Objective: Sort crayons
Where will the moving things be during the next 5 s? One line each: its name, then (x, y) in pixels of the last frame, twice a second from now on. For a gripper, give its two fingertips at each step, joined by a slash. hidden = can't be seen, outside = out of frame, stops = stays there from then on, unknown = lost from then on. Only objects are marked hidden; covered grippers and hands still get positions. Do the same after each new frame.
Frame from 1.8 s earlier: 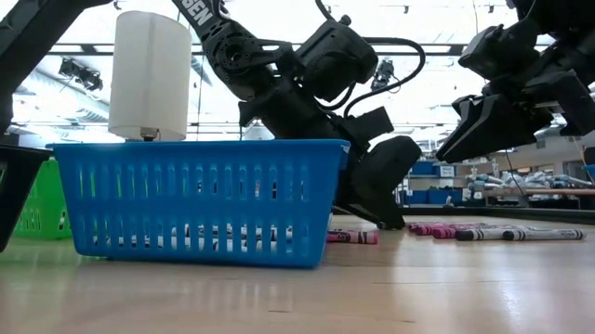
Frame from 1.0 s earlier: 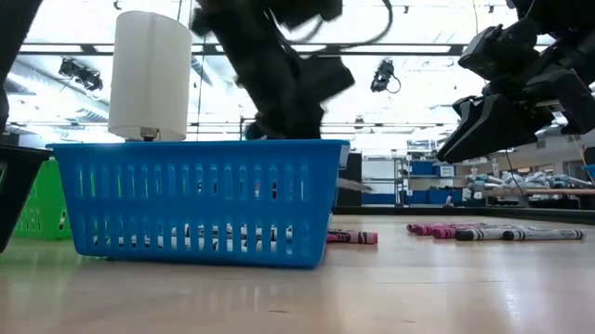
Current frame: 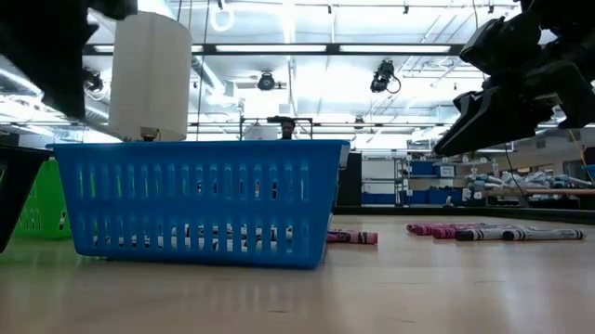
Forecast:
robot's left gripper: (78, 117)/(79, 117) (73, 185)/(74, 185) (96, 172)/(106, 173) (201, 135)/(203, 135) (268, 149)/(271, 142) (300, 165)/(304, 157) (312, 166)/(314, 156) (306, 176)/(304, 172) (290, 216)/(280, 213) (299, 214)/(292, 215) (293, 235)/(286, 237)
robot's right gripper: (441, 153)/(436, 152) (441, 152)/(435, 151) (428, 139)/(423, 137) (410, 129)/(405, 131) (412, 170)/(406, 169) (432, 180)/(424, 176) stops

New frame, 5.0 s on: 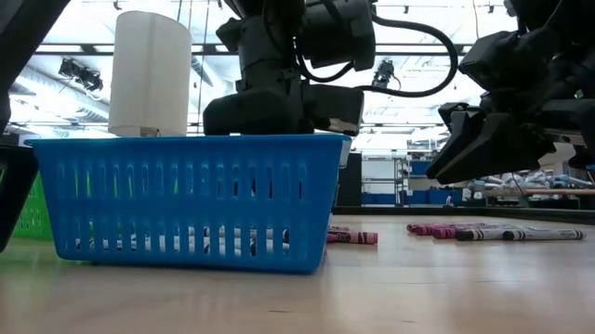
reddish pink crayon: (308, 230) (307, 229) (306, 228) (312, 227) (318, 225) (319, 225) (321, 213) (329, 157) (339, 109) (362, 95) (383, 80)
robot's left gripper: (293, 235)/(286, 237) (276, 233)/(271, 236) (275, 225)/(271, 227) (314, 202)/(312, 204) (322, 224)/(321, 229) (319, 228)/(319, 229) (315, 225)/(315, 225) (310, 155)/(310, 155) (348, 102)/(348, 101) (371, 88)/(371, 88) (383, 78)/(384, 78)
robot's right gripper: (436, 180)/(427, 176) (435, 179)/(427, 176) (435, 179)/(427, 176) (435, 179)/(427, 176) (437, 181)/(428, 177) (437, 181)/(428, 177) (436, 180)/(427, 176) (429, 177)/(422, 173) (429, 173)/(422, 169) (413, 101)/(406, 103) (408, 71)/(400, 77)

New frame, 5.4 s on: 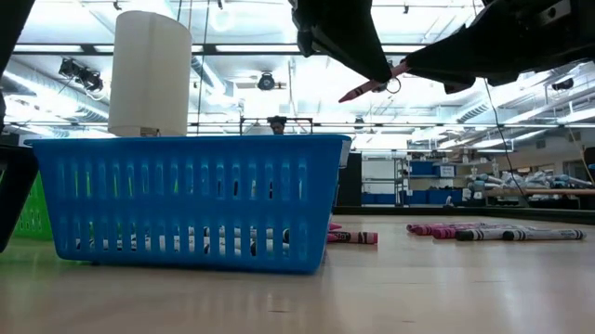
reddish pink crayon: (383, 79) (390, 95) hidden hidden hidden hidden hidden hidden hidden hidden hidden
robot's left gripper: (385, 77)/(386, 77) (375, 80)/(383, 75) (348, 116)/(350, 120) (359, 125)/(358, 133) (378, 133)/(379, 140) (382, 121)/(387, 123) (399, 97)/(411, 91) (392, 102)/(407, 96) (381, 126)/(392, 128) (319, 194)/(322, 200) (298, 212)/(297, 215)
robot's right gripper: (404, 63)/(400, 67) (412, 75)/(410, 77) (500, 76)/(494, 79) outside outside outside outside (500, 105)/(483, 109) (462, 152)/(449, 152) (442, 182)/(430, 179) (410, 179)/(401, 177)

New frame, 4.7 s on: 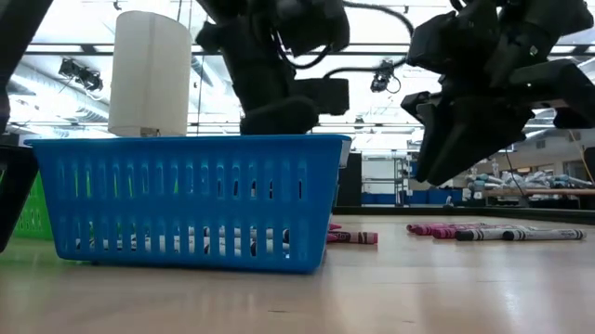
pink crayon: (299, 226) (299, 226) (299, 226) (299, 226) (301, 215) (303, 195) (334, 176) (381, 153) (420, 96) (433, 62) (437, 45)
robot's left gripper: (310, 207)/(312, 210) (298, 212)/(296, 216) (292, 214)/(289, 217) (281, 223)/(278, 227) (278, 236)/(278, 236) (287, 198)/(287, 198) (314, 180)/(314, 180) (364, 163)/(365, 163) (411, 106)/(411, 106) (424, 75)/(425, 75) (428, 62)/(429, 62)
robot's right gripper: (430, 183)/(419, 181) (407, 180)/(399, 178) (408, 184)/(399, 181) (414, 183)/(405, 180) (415, 183)/(405, 180) (416, 157)/(408, 154) (420, 114)/(413, 113) (422, 44)/(413, 50) (410, 23)/(401, 32) (428, 26)/(419, 35) (441, 26)/(430, 36)

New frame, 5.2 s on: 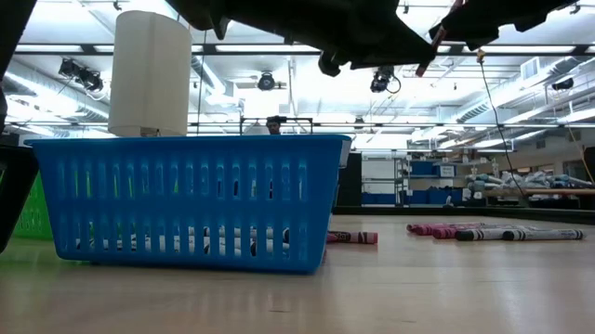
pink crayon: (439, 38) (441, 37) (472, 50) hidden hidden hidden hidden hidden hidden hidden hidden
robot's left gripper: (430, 52)/(432, 51) (430, 53)/(432, 52) (421, 66)/(440, 56) (418, 75)/(438, 63) (417, 75)/(437, 63) (417, 78)/(437, 64) (414, 85)/(434, 73) (413, 100)/(432, 86) (392, 123)/(409, 109) (361, 151)/(374, 135) (350, 158)/(361, 146)
robot's right gripper: (442, 26)/(431, 36) (440, 35)/(438, 37) (467, 49)/(463, 52) outside outside outside outside outside outside outside/(559, 99) (570, 127)/(536, 136)

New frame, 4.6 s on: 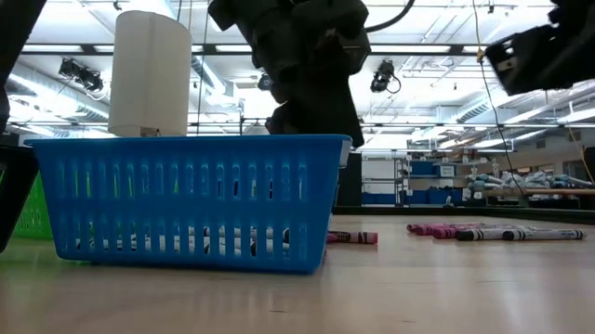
robot's left gripper: (348, 159)/(361, 144) (353, 157)/(362, 147) (351, 158)/(358, 152) (350, 159)/(356, 154) (350, 159)/(356, 154) (348, 160)/(353, 156) (347, 160)/(353, 156) (366, 147)/(374, 135) (392, 157)/(404, 145) (390, 167)/(399, 166) (395, 180)/(408, 176)
robot's right gripper: (537, 87)/(507, 94) outside/(569, 138) outside outside outside outside outside outside outside/(583, 85) (467, 116)/(463, 114) (421, 75)/(420, 76)

